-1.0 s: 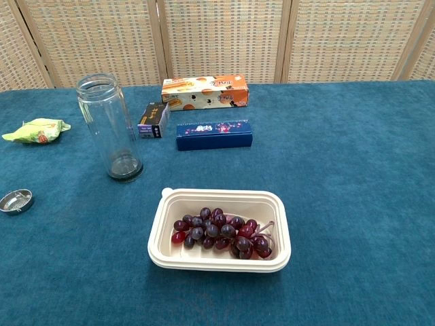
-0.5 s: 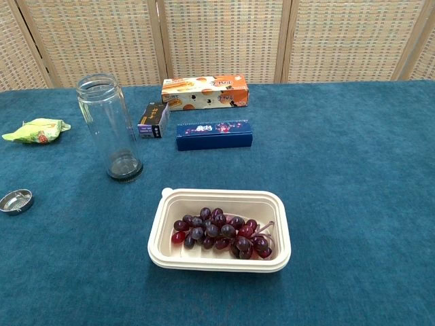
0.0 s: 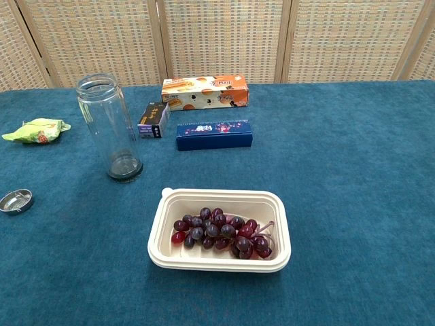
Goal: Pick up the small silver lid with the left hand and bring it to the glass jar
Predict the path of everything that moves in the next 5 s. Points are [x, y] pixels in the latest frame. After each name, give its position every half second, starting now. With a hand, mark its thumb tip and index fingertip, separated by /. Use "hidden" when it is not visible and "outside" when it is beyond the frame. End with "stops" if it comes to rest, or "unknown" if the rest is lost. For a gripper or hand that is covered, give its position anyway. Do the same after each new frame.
small silver strainer lid: [16, 202] [16, 202] [16, 202] [17, 201] [12, 181] [16, 75] [63, 55] [84, 70] [96, 80] [97, 88] [97, 88]
left robot hand: outside outside [9, 197]/[14, 187] [13, 194]/[15, 190] [7, 173]/[9, 169] [3, 62]/[7, 59] [57, 41]/[59, 39] [80, 58]/[82, 55] [90, 63]/[96, 51] [90, 52]/[110, 3] outside

